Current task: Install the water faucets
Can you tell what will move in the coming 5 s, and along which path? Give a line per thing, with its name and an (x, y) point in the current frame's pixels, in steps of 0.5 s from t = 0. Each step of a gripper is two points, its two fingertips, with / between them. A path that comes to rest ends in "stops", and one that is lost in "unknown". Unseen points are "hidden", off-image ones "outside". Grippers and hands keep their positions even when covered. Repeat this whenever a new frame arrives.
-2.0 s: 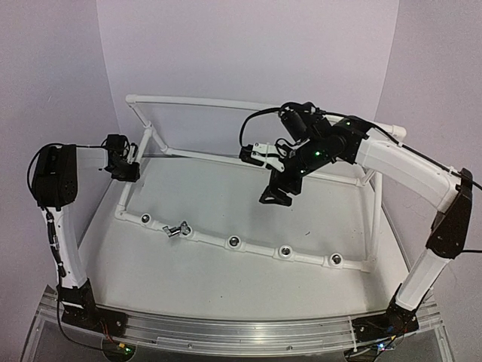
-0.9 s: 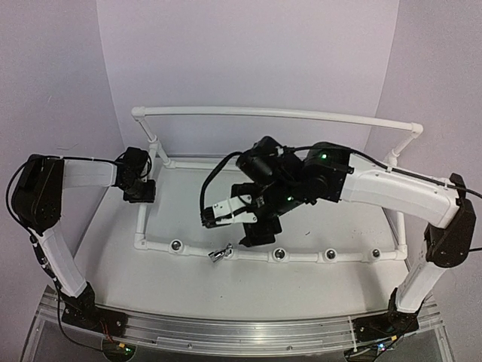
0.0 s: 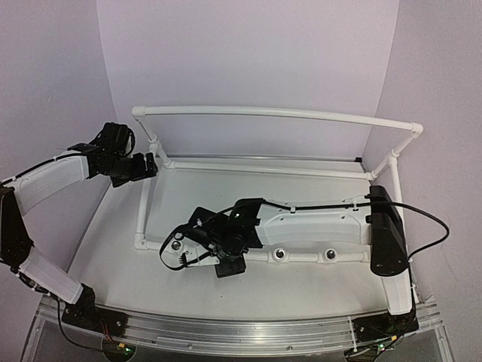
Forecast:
robot's right gripper: (226, 269)/(221, 244) (228, 262)/(226, 244) (227, 260)/(226, 246) (228, 259)/(227, 248) (228, 258)/(227, 248) (224, 263)/(222, 248) (226, 258)/(222, 249) stops

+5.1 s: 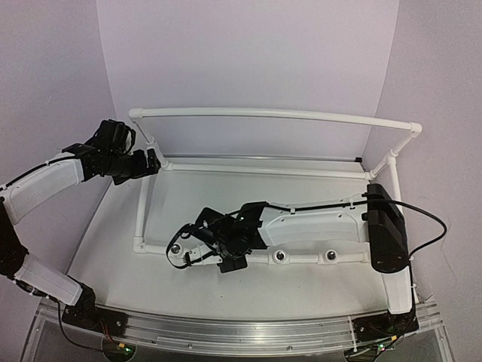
robot's left gripper: (133, 173)/(160, 165) (132, 173)/(159, 165) (131, 173)/(158, 164) (131, 173)/(158, 164) (130, 178)/(157, 169) (136, 188)/(162, 179) (161, 263)/(179, 261) (196, 270)/(227, 273) (207, 259)/(241, 247) (191, 255)/(222, 235) (165, 253)/(194, 230)
robot's right gripper: (226, 258)/(224, 251) (225, 257)/(226, 250) (226, 258)/(228, 252) (225, 267)/(231, 252) (219, 267)/(232, 235) (245, 239)/(258, 204) (251, 237)/(264, 211) (269, 245)/(281, 223) (294, 270)/(299, 245) (283, 263)/(285, 257) (260, 262)/(262, 257)

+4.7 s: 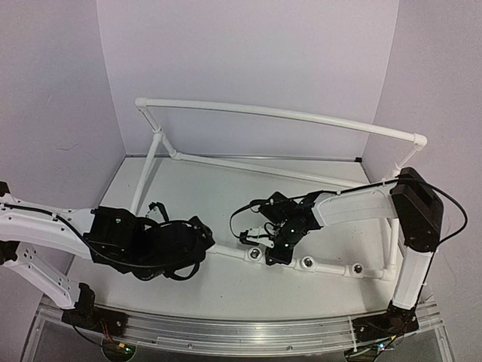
chrome faucet: hidden hidden hidden hidden (177, 235) (177, 235) (177, 235) (177, 235) (179, 234) (182, 231) (185, 229)
robot's left gripper: (180, 254)/(209, 232) (156, 252)/(186, 231) (158, 242)/(182, 217) (163, 244)/(178, 220) (170, 241)/(181, 219) (172, 244)/(181, 226) (176, 243)/(183, 229) (181, 240)/(185, 233) (182, 239)/(187, 234) (184, 236)/(190, 233) (185, 234)/(191, 234)
robot's right gripper: (269, 261)/(270, 257) (251, 264)/(253, 258) (245, 255)/(256, 234) (277, 258)/(287, 239) (280, 260)/(291, 241) stops

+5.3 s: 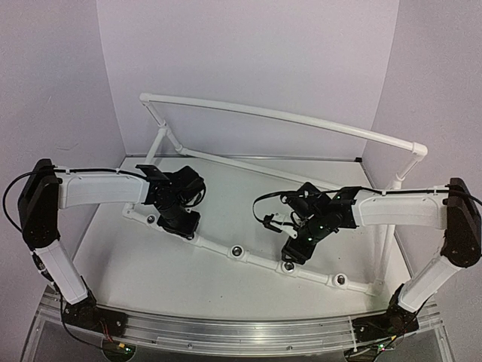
chrome faucet: hidden hidden hidden (191, 228) (191, 228) (190, 230) (189, 232) (188, 235) (183, 239) stops
robot's left gripper: (185, 234)/(192, 236) (186, 233)/(191, 238) (175, 222)/(195, 240) (157, 214)/(188, 216) (152, 251)/(181, 242) (157, 254)/(185, 243) (152, 256)/(180, 244) (148, 251)/(177, 239) (148, 243)/(176, 229) (156, 251)/(186, 244) (157, 250)/(187, 246)
robot's right gripper: (284, 259)/(294, 241) (284, 260)/(294, 241) (285, 260)/(295, 241) (248, 207)/(261, 188) (211, 200)/(226, 186) (197, 215)/(210, 201) (195, 221)/(207, 208) (199, 241)/(209, 227) (189, 250)/(197, 234) (205, 237)/(215, 222) (218, 230)/(229, 215)

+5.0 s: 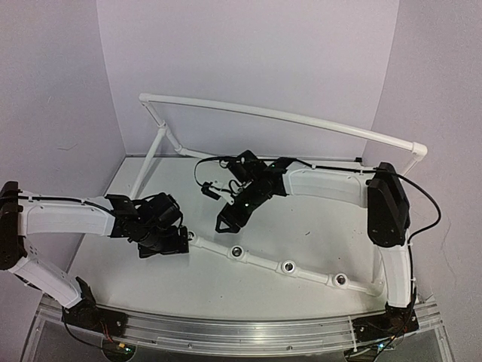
chrome faucet: (184, 238) (183, 237) (182, 236) (179, 234) (176, 232) (174, 230) (179, 227) (183, 227) (184, 234) (185, 237) hidden
robot's left gripper: (157, 250)/(187, 246) (157, 249)/(185, 245) (154, 249)/(180, 243) (149, 246)/(175, 240) (140, 243)/(165, 237) (140, 244)/(164, 238) (148, 227)/(172, 222) (163, 218)/(185, 215) (182, 220)/(203, 223) (167, 223)/(195, 230) (161, 233)/(191, 239)
robot's right gripper: (218, 230)/(229, 215) (219, 231)/(230, 216) (219, 231)/(230, 216) (220, 232)/(230, 217) (223, 238)/(233, 223) (226, 239)/(236, 224) (228, 242)/(238, 227) (230, 242)/(240, 227) (234, 238)/(244, 224) stops

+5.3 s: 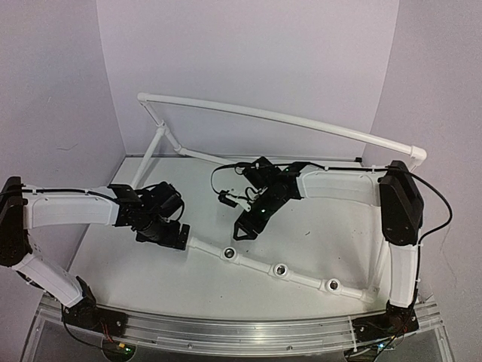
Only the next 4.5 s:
chrome faucet: hidden hidden (176, 235) (175, 228) (181, 225) (186, 225) (187, 225) (190, 229) (191, 233) hidden
robot's left gripper: (155, 236)/(185, 242) (149, 243)/(180, 249) (137, 241)/(168, 242) (137, 232)/(167, 232) (145, 228)/(174, 231) (150, 215)/(179, 214) (152, 218)/(181, 216) (168, 218)/(195, 218) (175, 226)/(204, 231) (161, 236)/(190, 240)

